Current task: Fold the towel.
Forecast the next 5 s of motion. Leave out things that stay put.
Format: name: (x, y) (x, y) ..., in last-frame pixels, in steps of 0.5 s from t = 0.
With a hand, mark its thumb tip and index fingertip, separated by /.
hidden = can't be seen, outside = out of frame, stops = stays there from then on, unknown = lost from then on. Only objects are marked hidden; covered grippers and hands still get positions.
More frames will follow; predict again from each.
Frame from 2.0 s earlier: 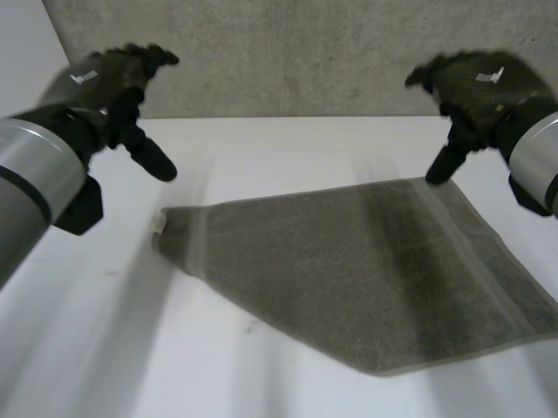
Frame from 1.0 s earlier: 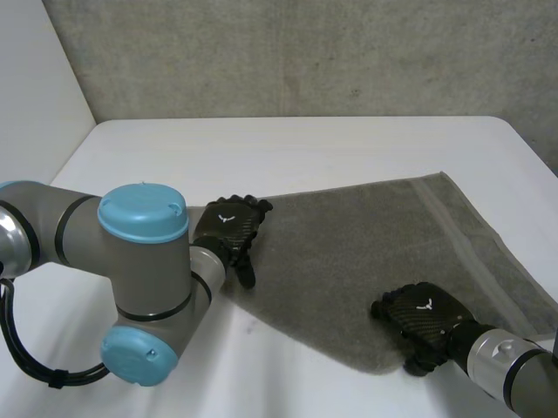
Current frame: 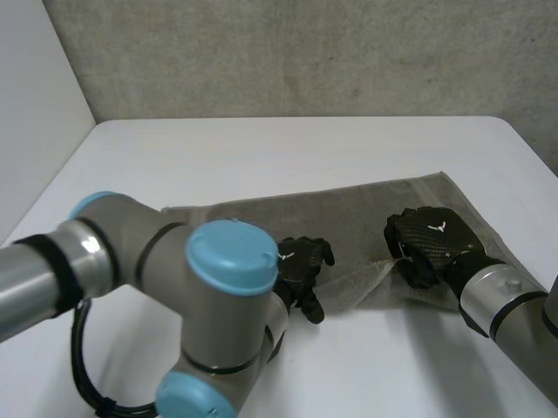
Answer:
grey towel: (362, 246) (344, 235) (296, 226) (267, 234) (253, 252) (251, 258) (251, 258) (239, 252) (241, 239) (259, 210) (264, 175)
left black robot hand: (318, 320)/(331, 263) (277, 252)/(290, 223) (236, 247)/(258, 218) (203, 255)/(227, 222) (193, 282)/(212, 232) (203, 317)/(221, 250) (208, 344)/(226, 273) (228, 327)/(242, 262) (230, 287)/(241, 238) (211, 211)/(222, 187) (200, 160)/(220, 134)
right black robot hand: (413, 283)/(396, 255) (386, 279)/(367, 253) (359, 250)/(339, 227) (350, 267)/(332, 227) (344, 298)/(328, 241) (343, 296)/(324, 249) (356, 291)/(333, 255) (348, 251)/(331, 224) (343, 219)/(329, 197) (342, 193)/(327, 169) (344, 177)/(327, 152)

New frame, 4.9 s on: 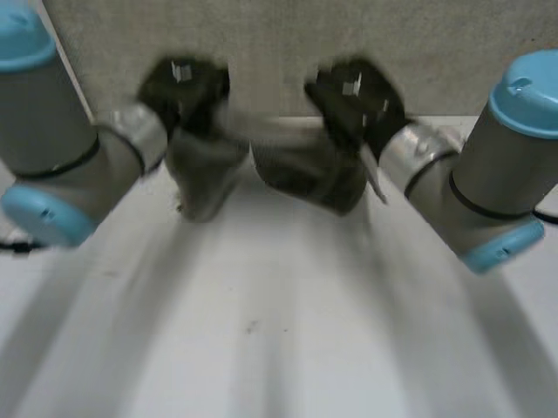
grey towel: (266, 161) (255, 233) (253, 234) (250, 227) (246, 226) (241, 235) (235, 244) (232, 247) (248, 249) (228, 102) (248, 213)
left black robot hand: (201, 131)/(220, 106) (199, 276)/(223, 243) (214, 317)/(223, 270) (170, 273)/(186, 238) (144, 250)/(163, 223) (143, 257)/(163, 231) (142, 264)/(163, 239) (145, 273)/(166, 249) (144, 281)/(165, 256) (109, 63)/(131, 52) (158, 243)/(185, 216)
right black robot hand: (345, 152)/(328, 126) (340, 278)/(322, 255) (336, 266)/(323, 245) (359, 244)/(340, 224) (370, 237)/(347, 218) (361, 256)/(339, 233) (352, 275)/(331, 249) (346, 266)/(325, 243) (402, 274)/(372, 251) (408, 82)/(391, 56) (398, 241)/(375, 216)

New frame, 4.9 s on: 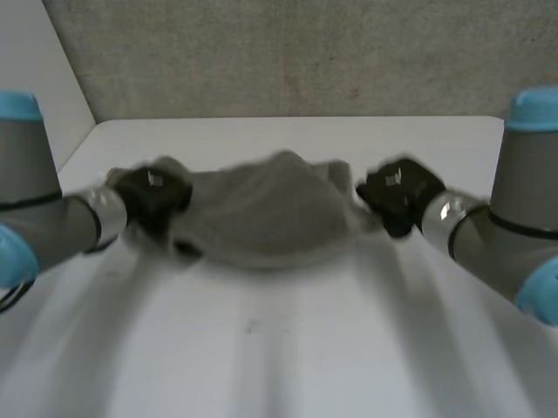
grey towel: (248, 208) (244, 234) (240, 235) (240, 235) (240, 235) (248, 227) (255, 192) (261, 168) (274, 217) (276, 230) (275, 238)
left black robot hand: (157, 237)/(180, 212) (164, 268)/(204, 236) (137, 317)/(149, 266) (139, 317)/(148, 279) (141, 316)/(147, 292) (132, 279)/(146, 256) (110, 194)/(129, 171) (122, 161)/(141, 139) (128, 261)/(160, 236) (107, 287)/(134, 257) (89, 301)/(116, 270)
right black robot hand: (396, 233)/(373, 210) (405, 271)/(385, 241) (410, 265)/(392, 238) (409, 267)/(392, 240) (409, 270)/(391, 242) (424, 263)/(402, 236) (443, 189)/(419, 164) (437, 150)/(417, 126) (443, 263)/(418, 234) (452, 281)/(429, 250) (475, 291)/(447, 259)

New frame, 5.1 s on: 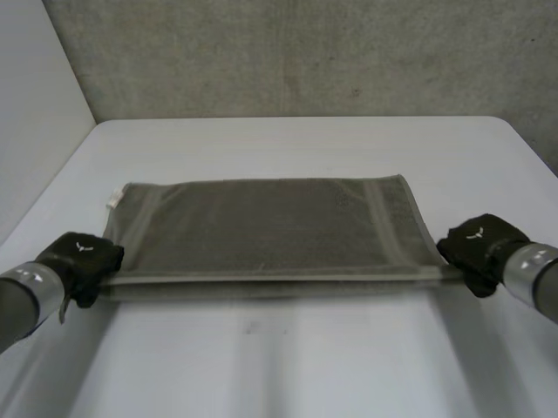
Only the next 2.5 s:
grey towel: (275, 239) (278, 251) (281, 249) (281, 251) (288, 252) (305, 253)
left black robot hand: (85, 304)/(112, 273) (112, 272)/(138, 247) (137, 234)/(160, 214) (135, 213)/(158, 158) (138, 211)/(158, 132) (147, 237)/(160, 151)
right black robot hand: (480, 293)/(451, 261) (461, 246)/(438, 220) (446, 215)/(429, 194) (455, 224)/(431, 173) (474, 237)/(447, 178) (507, 258)/(484, 222)

